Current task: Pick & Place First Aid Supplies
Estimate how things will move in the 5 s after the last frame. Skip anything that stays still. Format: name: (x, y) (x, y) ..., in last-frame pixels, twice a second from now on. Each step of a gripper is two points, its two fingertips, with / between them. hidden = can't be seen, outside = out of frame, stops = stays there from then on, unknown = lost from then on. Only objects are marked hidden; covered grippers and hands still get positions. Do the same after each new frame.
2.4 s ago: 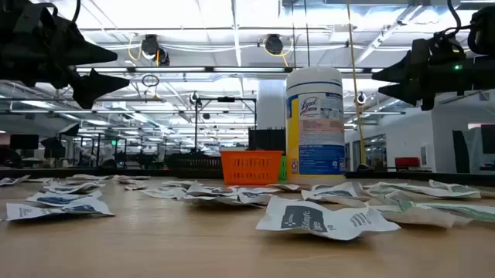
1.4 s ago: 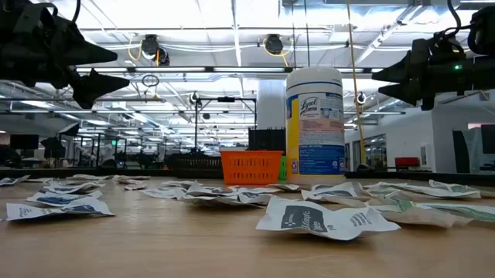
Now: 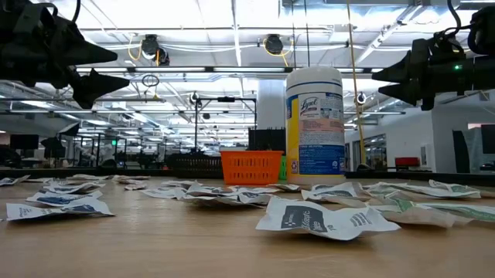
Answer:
robot's right gripper: (378, 82)/(385, 95) (378, 82)/(385, 95) (379, 82)/(385, 95) (372, 65)/(380, 77) (372, 43)/(379, 56) (415, 35)/(419, 54) (424, 33)/(419, 54) (462, 23)/(435, 48) outside/(466, 28) outside/(460, 53) outside/(465, 140)

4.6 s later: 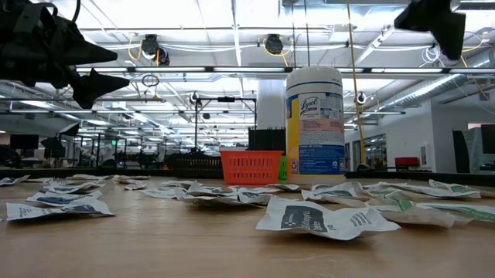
white and green wipe packet: (454, 188) (453, 187) (452, 187) (451, 187) (461, 179) (457, 132) (444, 104) (422, 114) (404, 123) (384, 131) hidden
robot's right gripper: outside/(460, 67) outside/(461, 151) outside/(452, 193) (481, 204)/(460, 200) (469, 198)/(469, 198) (460, 136)/(460, 136) (445, 110)/(445, 110) (417, 124)/(417, 124) (413, 130)/(413, 130) (378, 138)/(378, 138) (328, 136)/(328, 136)

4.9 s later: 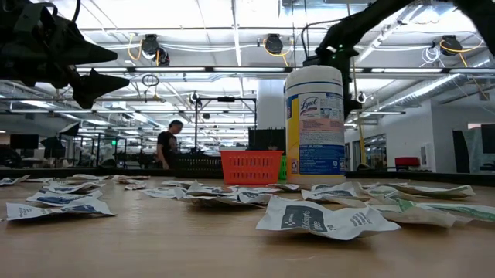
robot's right gripper: (336, 136)/(336, 136) (319, 155)/(319, 155) (313, 159)/(316, 160) (311, 154)/(318, 155) (326, 137)/(334, 138) (352, 137)/(362, 138) (387, 136)/(400, 138) (421, 129)/(433, 132) (468, 120)/(464, 126) outside outside

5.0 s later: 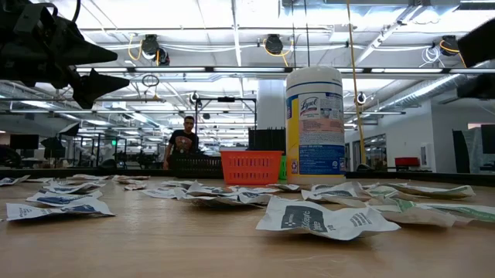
white and green wipe packet: hidden hidden hidden hidden hidden hidden (428, 127) (402, 132) hidden hidden hidden
robot's right gripper: outside outside outside outside outside (466, 126)/(466, 126) (422, 134)/(422, 134) (397, 140)/(397, 140) (337, 136)/(337, 136) (306, 153)/(306, 153) (303, 157)/(305, 158)

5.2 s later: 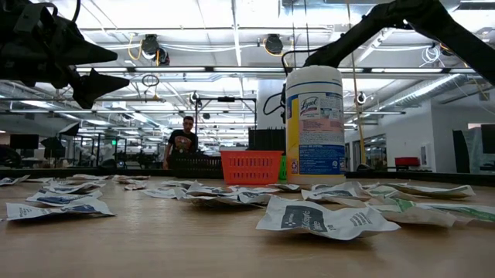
robot's right gripper: (301, 157)/(307, 158) (316, 138)/(326, 137) (346, 141)/(360, 139) (379, 149)/(397, 148) (409, 156)/(432, 156) (439, 152)/(460, 154) outside outside outside outside outside

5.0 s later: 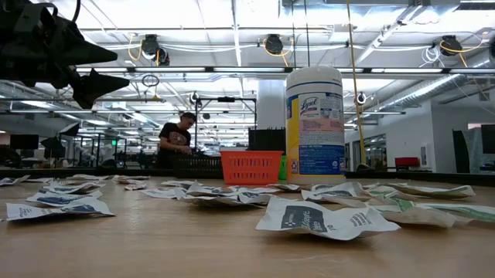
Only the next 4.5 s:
white and green wipe packet: hidden hidden hidden hidden (434, 110) (407, 123) (369, 129) hidden hidden hidden
robot's right gripper: outside outside outside (472, 113)/(472, 113) (418, 127)/(418, 127) (410, 138)/(410, 138) (353, 142)/(353, 142) (316, 152)/(316, 152) (311, 157)/(314, 158) (308, 149)/(318, 152)

